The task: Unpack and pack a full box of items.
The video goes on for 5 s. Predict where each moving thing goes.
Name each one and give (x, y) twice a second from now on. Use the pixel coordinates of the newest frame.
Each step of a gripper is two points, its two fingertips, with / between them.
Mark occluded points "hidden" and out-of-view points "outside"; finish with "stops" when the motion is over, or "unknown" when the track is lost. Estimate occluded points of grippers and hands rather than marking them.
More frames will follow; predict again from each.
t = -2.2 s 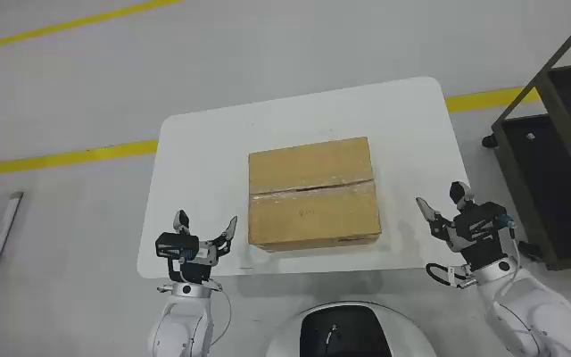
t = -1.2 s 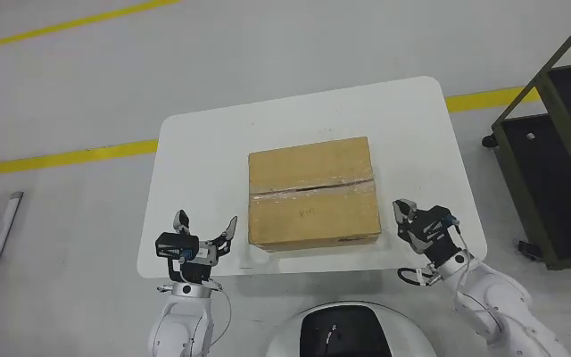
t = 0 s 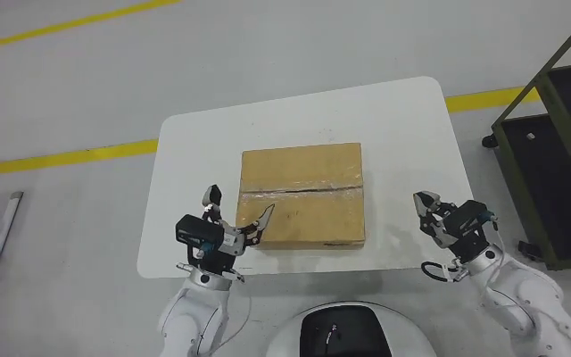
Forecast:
clear tape strip: (302, 190) (302, 190) (302, 190) (302, 190) (302, 190) (302, 190) (301, 190) (298, 190) (292, 188) (272, 183) (241, 168)
robot's left gripper: (210, 186)/(275, 207) (252, 181)/(316, 215) (291, 171)/(350, 217) (330, 168)/(371, 219) (329, 167)/(372, 217) (339, 177)/(355, 199) (329, 169)/(360, 218) (332, 172)/(351, 199) (338, 179)/(339, 179) (304, 162)/(304, 162) (229, 149)/(230, 149)
robot's right gripper: (413, 193)/(414, 193) (444, 200)/(444, 200) (443, 199)/(444, 199) (449, 198)/(450, 197) (443, 204)/(444, 203) (443, 208)/(443, 208) (442, 208)/(443, 208) (444, 207)/(445, 207) (441, 206)/(441, 205) (433, 185)/(433, 185) (390, 178)/(391, 178)

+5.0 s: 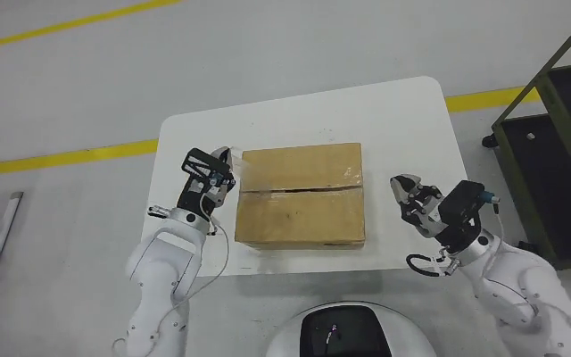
cardboard box: (302, 196) (302, 196) (302, 196) (302, 196) (302, 196) (302, 196) (302, 196) (303, 195) (308, 200) (312, 199) (312, 188)
clear tape strip: (241, 168) (189, 172) (156, 176) (153, 177) hidden hidden hidden hidden hidden hidden hidden
robot's left gripper: (229, 149)/(230, 149) (161, 163)/(161, 163) (130, 165)/(133, 165) (83, 179)/(147, 182) (158, 151)/(224, 171) (282, 149)/(320, 198) (279, 148)/(308, 195) (284, 146)/(306, 179) (309, 170)/(310, 171) (287, 108)/(312, 154) (285, 81)/(311, 132)
robot's right gripper: (390, 178)/(391, 178) (355, 187)/(355, 187) (351, 192)/(351, 192) (352, 192)/(352, 191) (378, 179)/(378, 179) (431, 182)/(431, 182) (438, 185)/(439, 185) (436, 187)/(436, 186) (436, 188)/(436, 188) (438, 190)/(438, 189) (442, 196)/(443, 196)

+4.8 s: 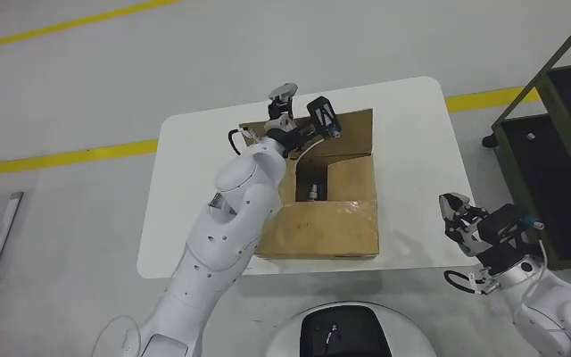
robot's left gripper: (284, 81)/(311, 135) (291, 91)/(313, 141) (299, 90)/(325, 142) (272, 138)/(313, 186) (242, 159)/(296, 204) stops
robot's right gripper: (439, 195)/(440, 195) (443, 197)/(443, 197) (442, 196)/(442, 196) (428, 197)/(428, 196) (397, 224)/(398, 223) (389, 205)/(395, 194) (369, 212)/(379, 193) (361, 220)/(370, 199) (355, 238)/(362, 214) (354, 241)/(362, 223) (350, 230)/(350, 229)

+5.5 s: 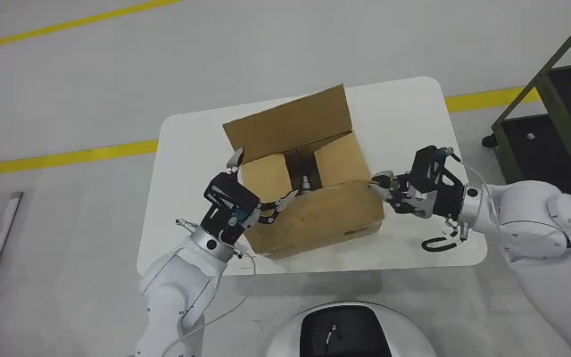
cardboard box: (306, 179) (305, 179) (303, 179) (303, 179) (306, 188) (308, 195) (307, 197) stops
robot's left gripper: (238, 148)/(299, 193) (244, 139)/(299, 184) (263, 153)/(305, 202) (281, 165)/(318, 221) (297, 190)/(332, 252) (253, 169)/(301, 219) (274, 169)/(318, 220) (273, 172)/(312, 219) (264, 176)/(302, 222) (266, 178)/(298, 216) (269, 186)/(269, 186)
robot's right gripper: (368, 185)/(368, 184) (372, 193)/(372, 192) (372, 202)/(372, 202) (396, 200)/(422, 152) (367, 206)/(367, 206) (361, 242)/(361, 241) (406, 184)/(406, 183) (376, 217)/(376, 217) (390, 196)/(390, 196) (357, 208)/(357, 208) (357, 204)/(357, 204)

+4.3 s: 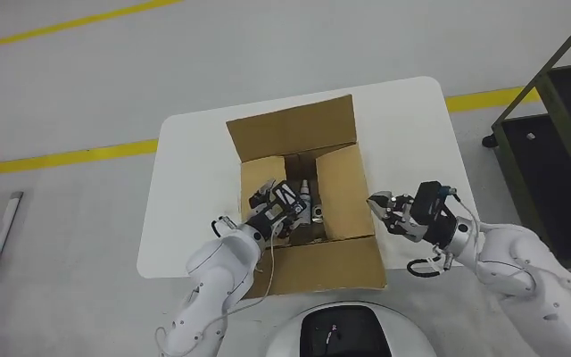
robot's left gripper: (265, 178)/(302, 222) (270, 184)/(282, 196) (238, 171)/(261, 192) (170, 170)/(221, 204) (169, 173)/(218, 206) (219, 145)/(279, 184) (302, 163)/(351, 213) (299, 172)/(348, 197) (303, 191)/(342, 193) (307, 202)/(344, 200) (319, 194)/(353, 192)
robot's right gripper: (366, 200)/(366, 199) (356, 206)/(356, 205) (357, 203)/(357, 203) (358, 202)/(358, 201) (359, 200)/(360, 199) (398, 172)/(398, 172) (424, 189)/(425, 189) (409, 203)/(409, 203) (395, 211)/(395, 210) (386, 214)/(386, 214) (379, 216)/(380, 215)

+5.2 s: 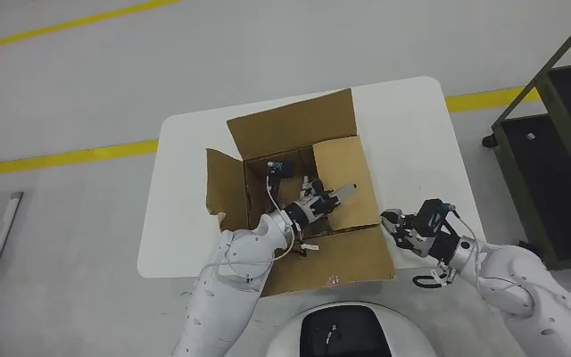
cardboard box: (301, 194) (302, 194) (307, 192) (311, 190) (311, 190) (321, 188) (326, 187) (326, 187) (325, 187) (322, 189) (319, 190)
robot's left gripper: (322, 188)/(356, 187) (344, 166)/(380, 174) (392, 184)/(436, 208) (396, 195)/(442, 226) (395, 198)/(440, 228) (351, 179)/(395, 206) (319, 178)/(365, 207) (305, 180)/(351, 203) (271, 192)/(318, 206) (269, 193)/(316, 208) (261, 199)/(309, 208)
robot's right gripper: (378, 216)/(378, 216) (404, 199)/(418, 185) (462, 160)/(473, 156) (433, 159)/(442, 154) (412, 171)/(418, 168) (430, 162)/(430, 161) (429, 169)/(429, 168) stops

